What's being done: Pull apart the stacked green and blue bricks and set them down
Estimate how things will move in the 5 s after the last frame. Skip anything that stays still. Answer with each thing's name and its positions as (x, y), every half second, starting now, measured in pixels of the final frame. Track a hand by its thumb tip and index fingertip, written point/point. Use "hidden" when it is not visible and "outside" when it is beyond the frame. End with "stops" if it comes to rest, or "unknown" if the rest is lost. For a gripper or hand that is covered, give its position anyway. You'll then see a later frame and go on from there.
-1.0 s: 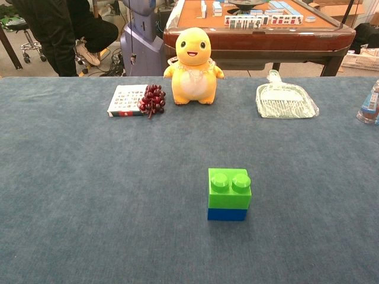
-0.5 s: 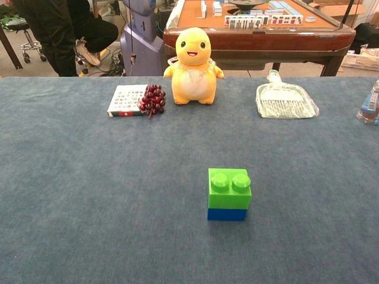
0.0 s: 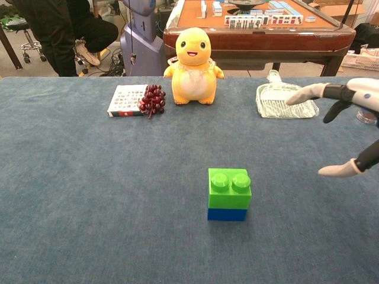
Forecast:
green toy brick: (229, 188) (229, 188) (228, 183) (227, 177) (227, 177) (227, 172) (242, 94) (211, 66) (183, 65) (168, 67) (156, 70)
blue toy brick: (227, 201) (227, 201) (225, 195) (224, 190) (224, 190) (224, 185) (234, 110) (203, 85) (175, 85) (168, 86) (168, 91)
left robot hand: outside outside outside outside outside outside (0, 121)/(16, 75) (102, 109)/(121, 62) (146, 91)/(163, 50) (157, 99)/(163, 46) (157, 104)/(159, 56)
right robot hand: (319, 172)/(287, 103) (268, 195)/(236, 129) (241, 196)/(213, 135) (236, 189)/(215, 147) (235, 193)/(220, 160) (236, 188)/(221, 156) (249, 114)/(233, 76) (219, 88)/(208, 45) (188, 88)/(180, 45) (172, 88)/(166, 47) (162, 89)/(157, 50)

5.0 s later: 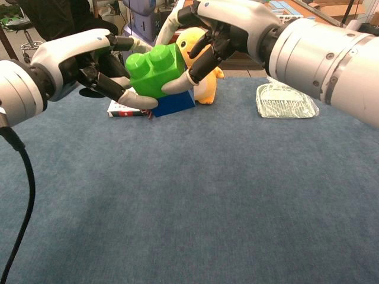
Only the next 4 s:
green toy brick: (156, 70) (152, 69) (148, 63) (148, 61) (153, 59) (184, 62) (235, 98) (245, 119) (240, 117)
blue toy brick: (168, 91) (165, 89) (158, 84) (155, 84) (153, 89) (153, 108) (168, 124) (198, 115) (213, 109)
left robot hand: (157, 104)/(159, 56) (161, 105)/(155, 57) (161, 106)/(150, 59) (160, 105)/(148, 60) (157, 108)/(146, 63) (153, 128)/(149, 82) (148, 147)/(156, 89) (100, 136)/(115, 64) (34, 127)/(49, 55)
right robot hand: (162, 89)/(157, 50) (159, 89)/(152, 49) (154, 81)/(150, 42) (153, 81)/(151, 41) (158, 78)/(154, 39) (189, 80)/(184, 43) (242, 104)/(235, 55) (289, 110)/(276, 39) (331, 108)/(312, 36)

